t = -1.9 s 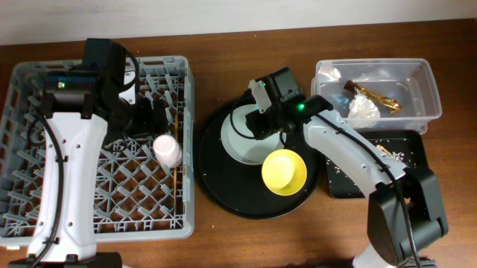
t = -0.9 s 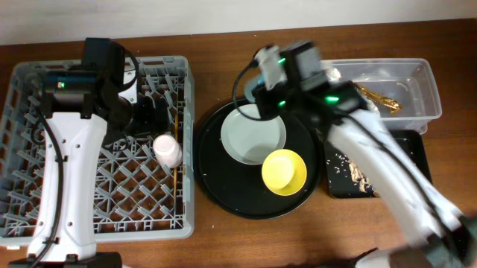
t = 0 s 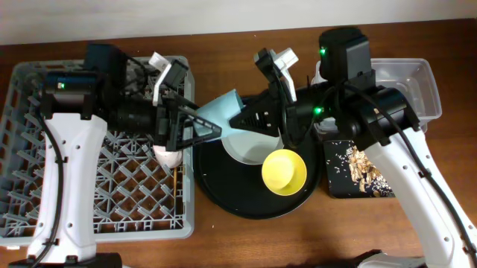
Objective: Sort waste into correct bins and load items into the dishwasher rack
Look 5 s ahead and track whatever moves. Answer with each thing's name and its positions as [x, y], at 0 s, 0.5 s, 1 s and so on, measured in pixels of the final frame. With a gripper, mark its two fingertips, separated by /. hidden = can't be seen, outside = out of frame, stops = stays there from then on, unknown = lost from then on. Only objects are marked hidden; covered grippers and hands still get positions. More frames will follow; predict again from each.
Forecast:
light blue cup: [218, 116] [216, 117] [177, 116] [121, 133] [134, 162] [155, 184] [164, 193] stops
robot's left gripper: [212, 116]/[220, 131] [216, 121]/[222, 136] [191, 120]/[200, 127] [89, 150]/[114, 138] [127, 179]/[150, 171] [143, 195]/[168, 190] [134, 177]/[174, 169] [210, 150]/[229, 150] [282, 172]/[298, 179] [298, 182]/[311, 189] [296, 181]/[299, 183]
robot's right gripper: [231, 124]/[231, 123] [228, 124]/[228, 124] [230, 130]/[231, 111] [260, 124]/[291, 111] [263, 122]/[295, 109] [263, 122]/[295, 109] [263, 122]/[295, 109] [265, 121]/[297, 108] [371, 97]/[409, 111] stops

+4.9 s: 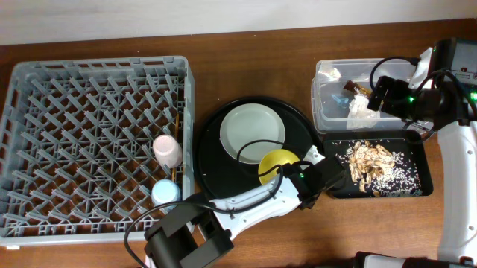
yellow bowl: [280, 170] [273, 170] [223, 105] [177, 63] [160, 86] hidden [156, 89] stops
pale grey plate: [252, 133] [251, 133] [251, 132] [251, 132] [251, 132] [251, 132] [251, 132] [251, 133] [203, 76] [184, 88] [180, 100]
robot's left gripper: [295, 181]/[301, 185] [295, 183]/[295, 183] [244, 69]/[244, 69] [171, 57]/[171, 57] [140, 76]/[138, 65] [181, 78]/[200, 73] [271, 143]/[288, 151] [282, 147]/[282, 147] [221, 76]/[221, 76] [179, 70]/[179, 70] [154, 88]/[165, 79]

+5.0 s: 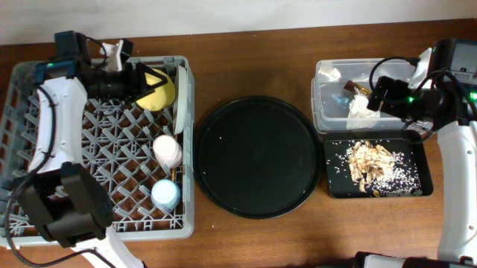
robot's left gripper: [154, 88]/[165, 79] [90, 89]/[114, 72] [68, 99]/[100, 81] [68, 100]/[100, 82] [68, 100]/[100, 82] [68, 100]/[100, 82] [67, 100]/[99, 82] [51, 137]/[121, 151] [97, 155]/[150, 163] [108, 164]/[153, 164] [118, 174]/[158, 171]
robot's right gripper: [371, 97]/[409, 112] [371, 97]/[409, 112] [365, 98]/[406, 110] [412, 213]/outside [330, 156]/[372, 146] [324, 164]/[362, 156] stops

